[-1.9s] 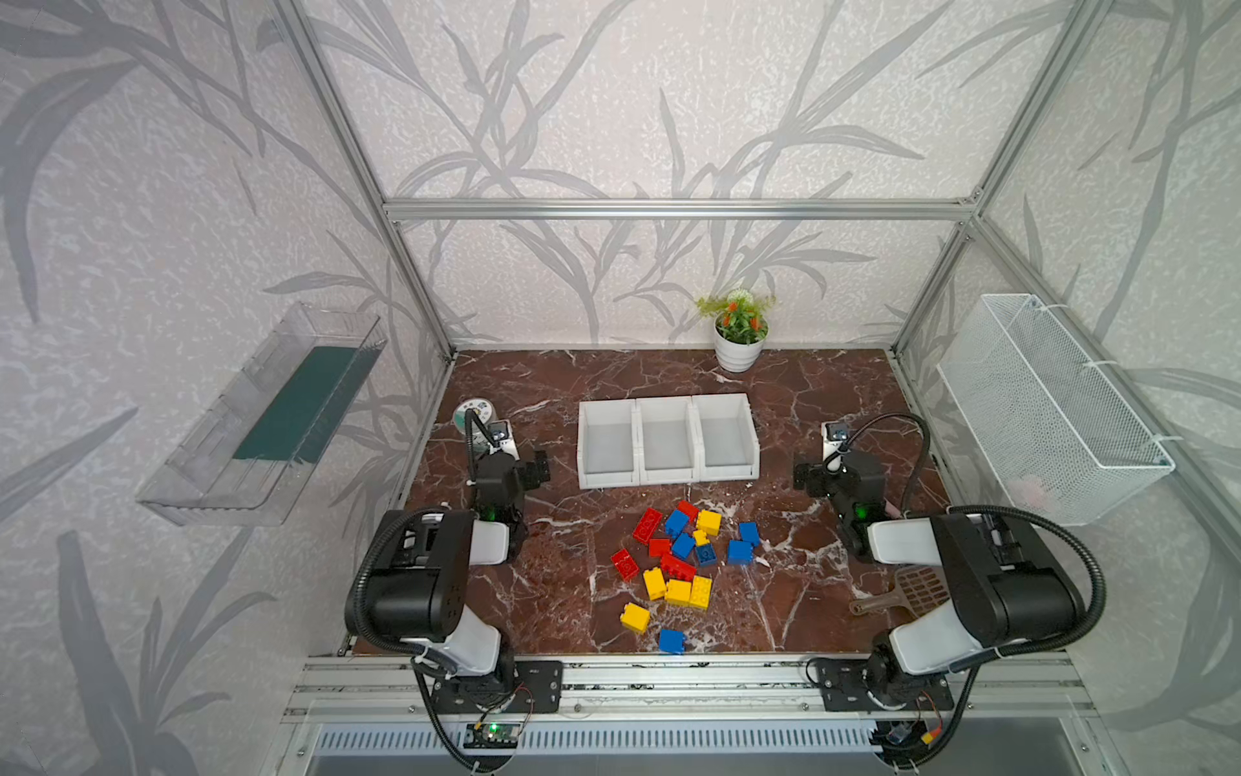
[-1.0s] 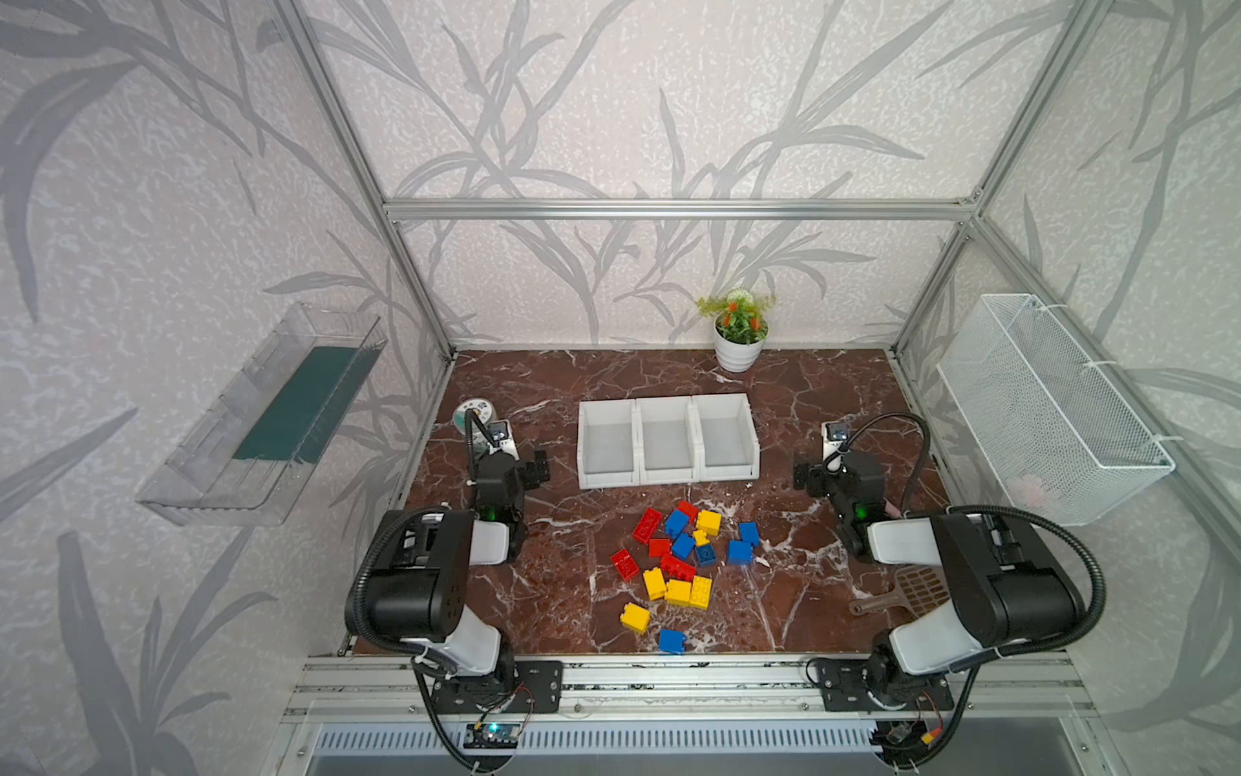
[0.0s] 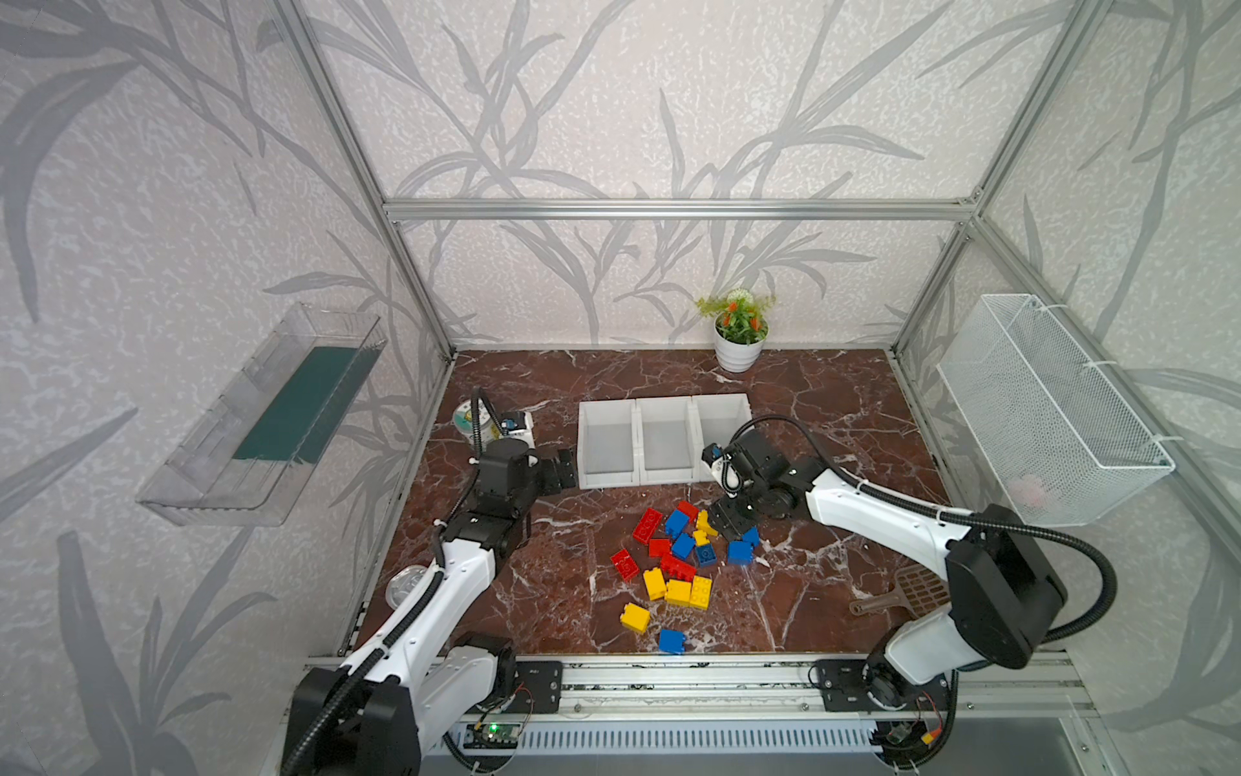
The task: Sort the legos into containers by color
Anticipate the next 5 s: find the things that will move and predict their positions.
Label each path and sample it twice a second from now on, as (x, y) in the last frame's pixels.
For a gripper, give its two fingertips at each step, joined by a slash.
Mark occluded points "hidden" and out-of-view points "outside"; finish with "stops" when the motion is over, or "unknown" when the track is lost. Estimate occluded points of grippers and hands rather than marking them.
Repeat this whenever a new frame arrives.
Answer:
yellow lego brick: (710, 522) hidden hidden hidden hidden (719, 446) stops
robot's left gripper: (524, 456)/(571, 450) (529, 468)/(574, 460) (530, 476)/(575, 465) (533, 474)/(578, 464) (541, 474)/(585, 466) (551, 475)/(595, 471) (580, 480)/(623, 485) (611, 496)/(649, 509) (654, 504)/(686, 525) (671, 510)/(695, 528) (673, 518)/(688, 530)
robot's right gripper: (710, 525)/(737, 505) (696, 527)/(718, 506) (700, 523)/(712, 512) (708, 506)/(719, 496) (723, 433)/(736, 427) (712, 434)/(738, 423) (729, 454)/(757, 446) (744, 477)/(773, 472) (745, 475)/(774, 471) (750, 480)/(779, 476) (755, 485)/(784, 482)

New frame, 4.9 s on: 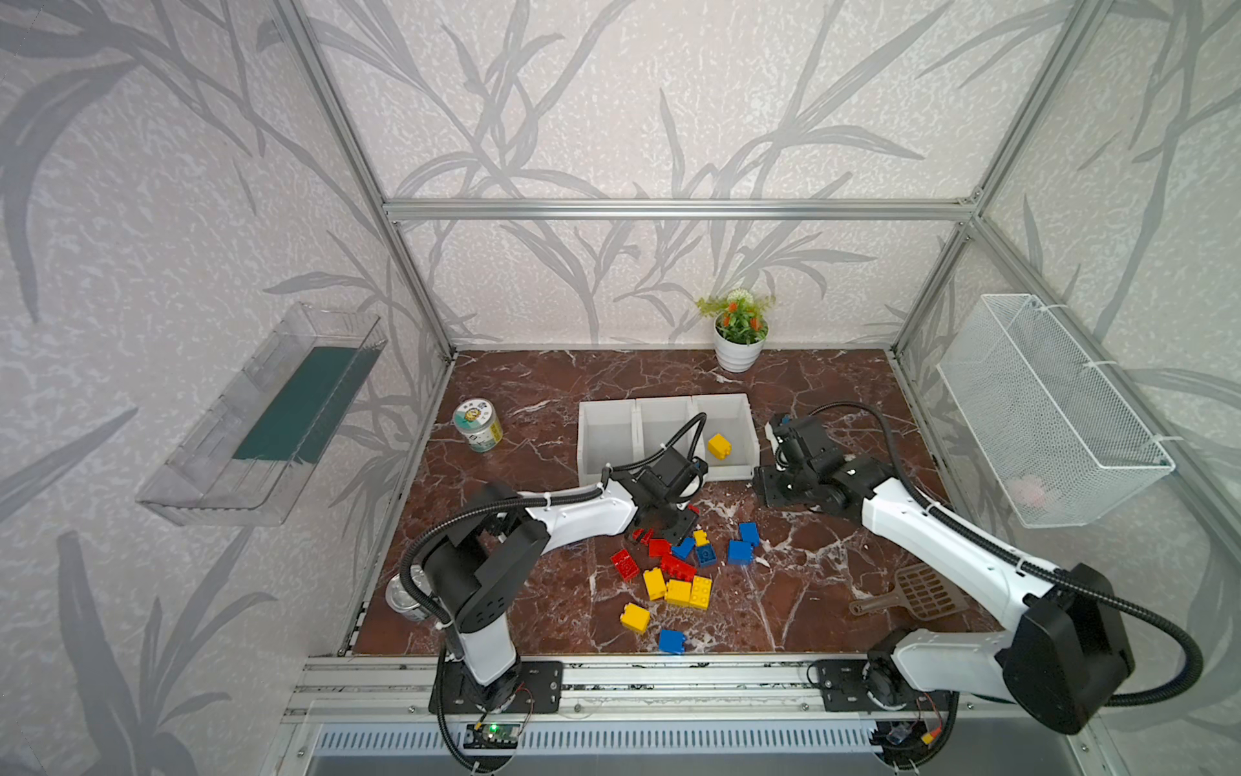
robot's left gripper: (673, 515)/(691, 530) (676, 516)/(687, 525) (680, 438)/(693, 446) (661, 439)/(674, 445) (655, 433)/(686, 449) (653, 434)/(685, 450) (635, 497)/(667, 512) (643, 517)/(671, 532) (650, 522)/(663, 530) (645, 467)/(660, 474) (612, 437)/(627, 440)

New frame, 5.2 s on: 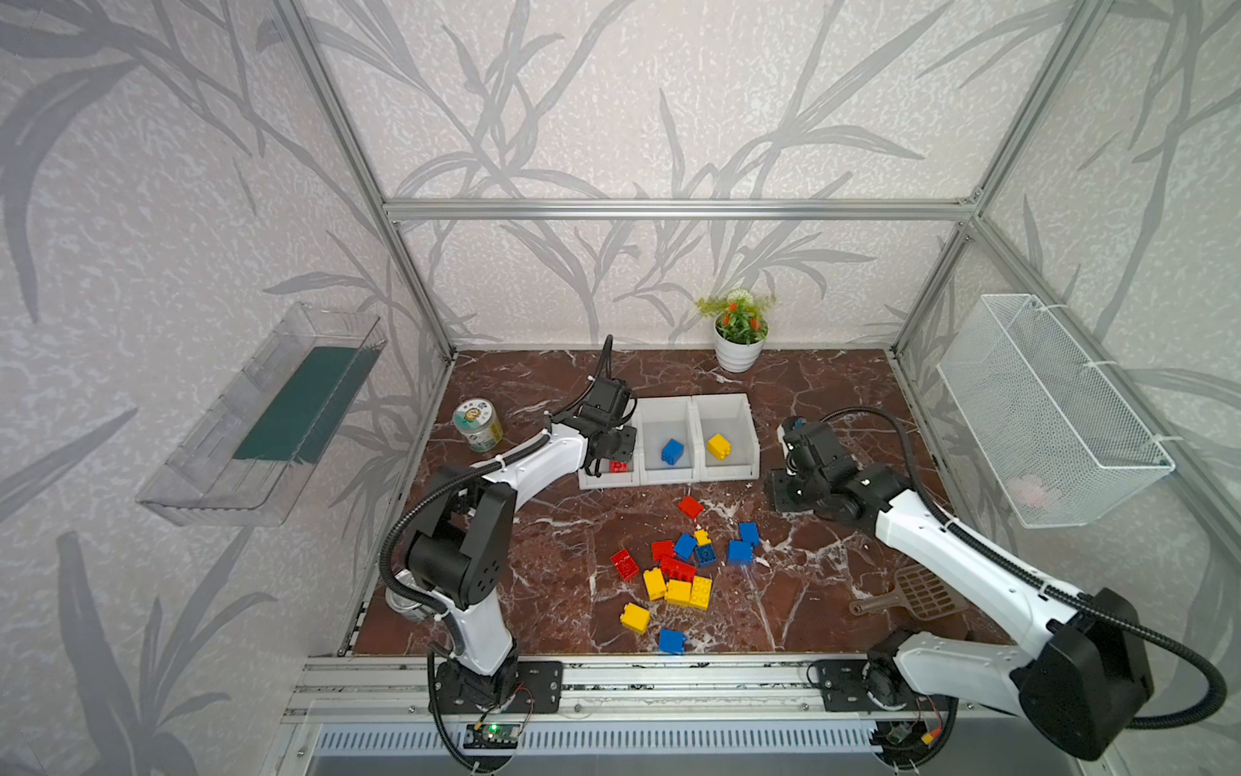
small dark blue lego brick: (704, 555) (704, 555) (704, 555) (704, 555) hidden hidden hidden hidden hidden hidden (655, 456)
robot's left gripper: (607, 439)/(629, 443) (604, 433)/(632, 438) (591, 450)/(621, 454) (584, 459)/(616, 462) (583, 462)/(615, 465) (583, 461)/(615, 464) (584, 462)/(615, 464) (583, 467)/(615, 470) (585, 469)/(616, 471) (584, 473)/(615, 475) (580, 493)/(611, 492)
robot's right gripper: (765, 487)/(792, 485) (765, 487)/(792, 485) (751, 502)/(777, 497) (712, 541)/(736, 531) (700, 559)/(723, 548) (696, 562)/(713, 554) (698, 554)/(711, 547) (661, 469)/(674, 462) (657, 457)/(671, 450) (652, 456)/(673, 446) (680, 475)/(703, 464)

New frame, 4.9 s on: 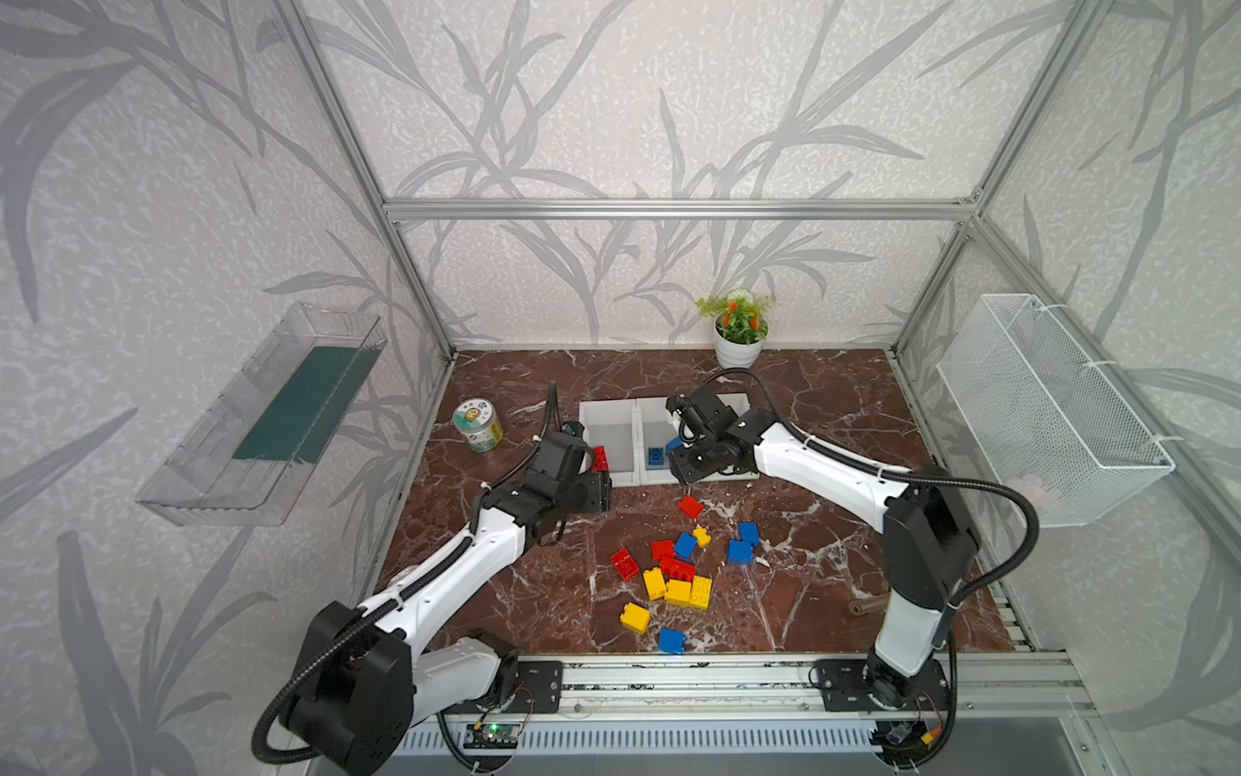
red lego brick: (624, 565) (624, 565) hidden hidden hidden hidden hidden hidden (617, 450) stops
robot's left gripper: (579, 484)/(611, 484) (593, 540)/(625, 535) (604, 575)/(636, 570) (610, 570)/(642, 567) (614, 565)/(639, 565) (616, 565)/(632, 565) (622, 508)/(637, 508) (607, 450)/(620, 448) (607, 444)/(623, 441) (603, 449)/(622, 446) (596, 458)/(616, 453)
robot's right gripper: (673, 470)/(695, 459) (712, 502)/(737, 493) (734, 524)/(760, 516) (744, 531)/(771, 525) (745, 532)/(772, 527) (745, 532)/(771, 527) (750, 530)/(777, 525) (747, 518)/(774, 514) stops

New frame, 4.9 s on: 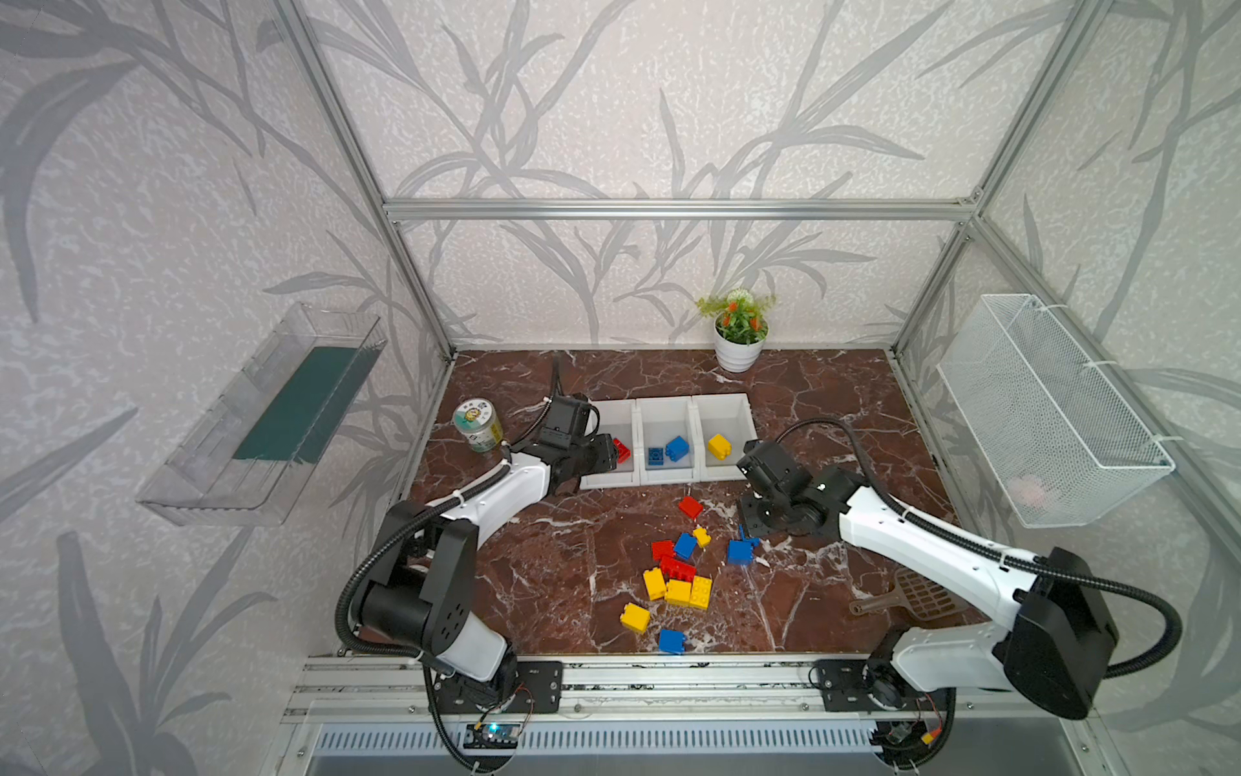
blue lego brick: (739, 551) (739, 551) hidden hidden hidden hidden hidden hidden hidden (673, 458) (673, 458)
robot's left gripper: (597, 456)/(617, 452) (592, 467)/(612, 462) (590, 472)/(610, 466) (589, 477)/(609, 471) (588, 479)/(608, 472) (585, 479)/(606, 472) (578, 490)/(599, 484) (574, 498)/(595, 492) (574, 499)/(596, 493) (590, 515)/(614, 513) (622, 551)/(648, 558)
robot's right gripper: (741, 517)/(769, 511) (735, 532)/(763, 526) (729, 550)/(759, 545) (726, 556)/(753, 550) (727, 560)/(749, 555) (703, 515)/(723, 509) (662, 448)/(680, 441) (658, 452)/(683, 443) (661, 452)/(687, 442) (696, 474)/(723, 465) (729, 497)/(758, 492)

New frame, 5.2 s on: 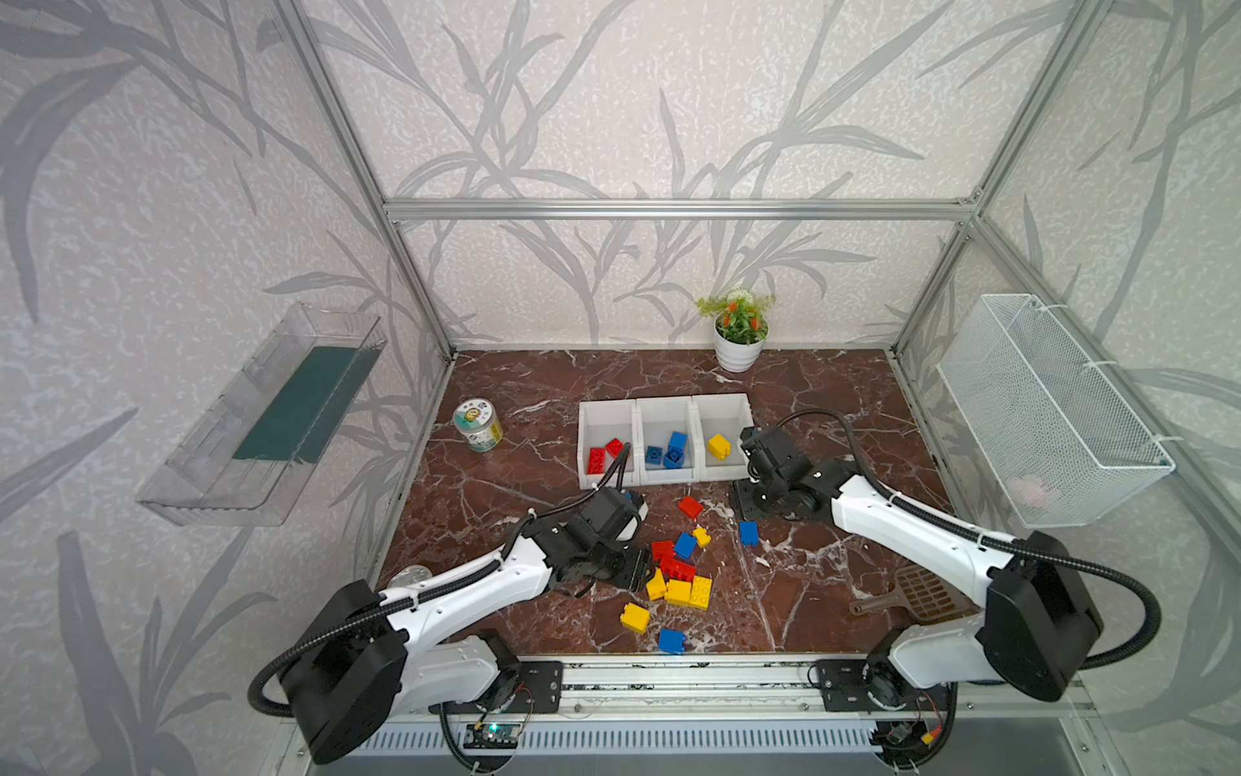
yellow lego brick: (654, 582) (654, 582) (654, 582) (654, 582) hidden hidden hidden hidden hidden (736, 454) (737, 456)
robot's left gripper: (626, 566)/(654, 575) (632, 578)/(662, 582) (636, 585)/(666, 587) (638, 583)/(665, 584) (627, 581)/(651, 582) (630, 573)/(645, 575) (654, 504)/(669, 507) (715, 426)/(728, 429) (727, 427)/(741, 431) (726, 425)/(747, 431) (700, 427)/(722, 432)
robot's right gripper: (731, 501)/(760, 495) (733, 504)/(762, 498) (733, 506)/(762, 500) (734, 509)/(763, 504) (735, 511)/(764, 506) (736, 510)/(765, 506) (760, 498)/(790, 497) (781, 501)/(812, 502) (781, 506)/(812, 506) (782, 505)/(813, 506) (773, 512)/(804, 512)

